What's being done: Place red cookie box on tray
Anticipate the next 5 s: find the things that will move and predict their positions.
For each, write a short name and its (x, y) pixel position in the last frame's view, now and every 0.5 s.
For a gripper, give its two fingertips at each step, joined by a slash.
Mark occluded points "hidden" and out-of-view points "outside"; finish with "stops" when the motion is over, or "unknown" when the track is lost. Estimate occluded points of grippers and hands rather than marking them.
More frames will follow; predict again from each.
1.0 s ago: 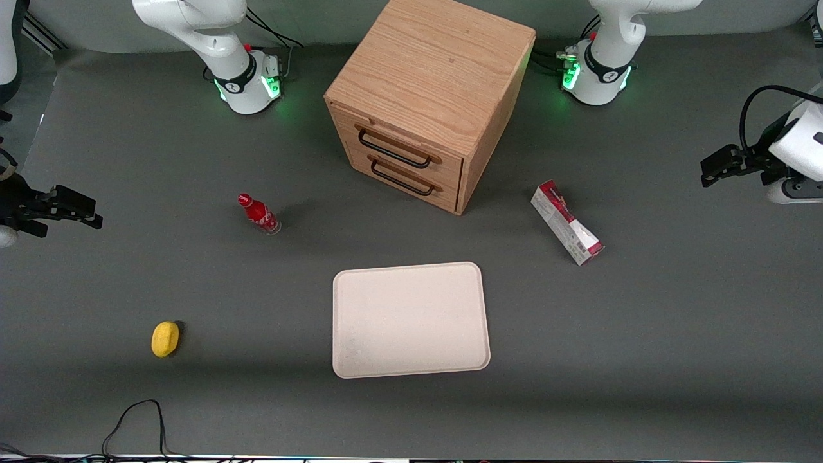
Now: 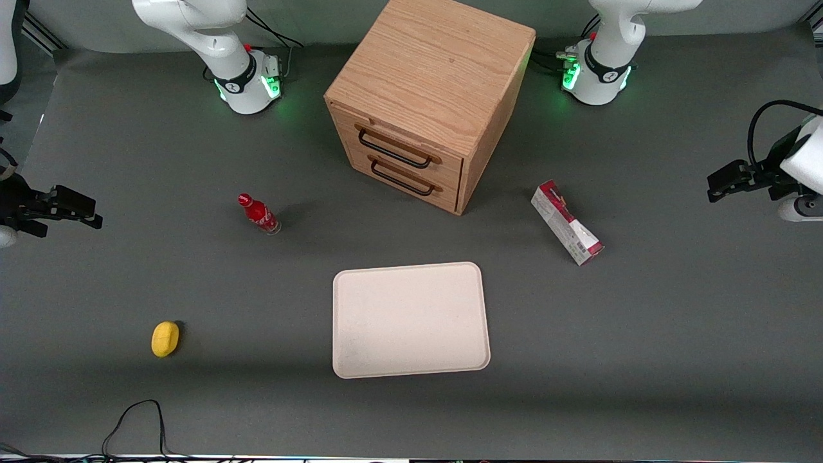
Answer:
gripper: (713, 197)/(771, 194) (717, 190)/(775, 187) (698, 191)/(754, 186) (646, 193)/(693, 174) (629, 202)/(670, 174) (606, 226)/(642, 200) (584, 234)/(615, 212) (570, 231)/(598, 212) (563, 232)/(590, 215) (567, 229)/(577, 223) (575, 226)/(576, 225)

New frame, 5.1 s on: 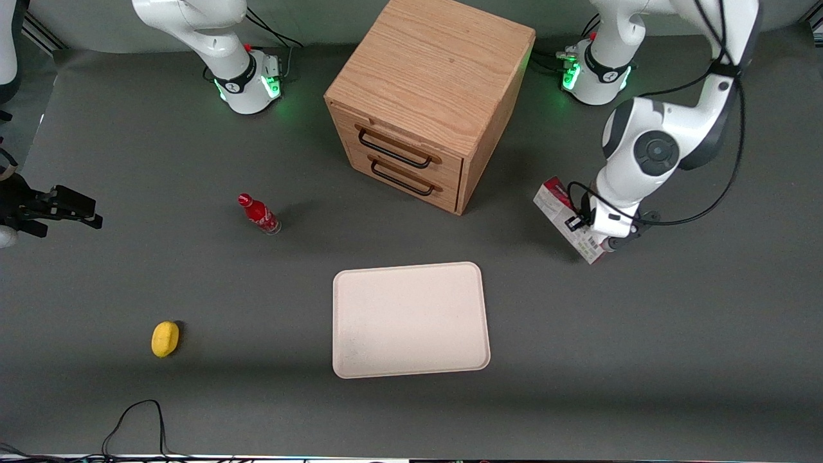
red cookie box: (574, 221) (642, 189) (632, 195) (575, 234) (490, 292) (473, 307) stops
gripper: (581, 222)/(582, 222) (647, 194)/(648, 193) (675, 195)/(676, 194) (552, 241)/(554, 241) (477, 302)/(478, 301) (475, 313)/(476, 313) (475, 312)/(476, 312) (464, 316)/(493, 313) (499, 313)/(539, 305) (555, 271)/(602, 263) (631, 217)/(682, 210)

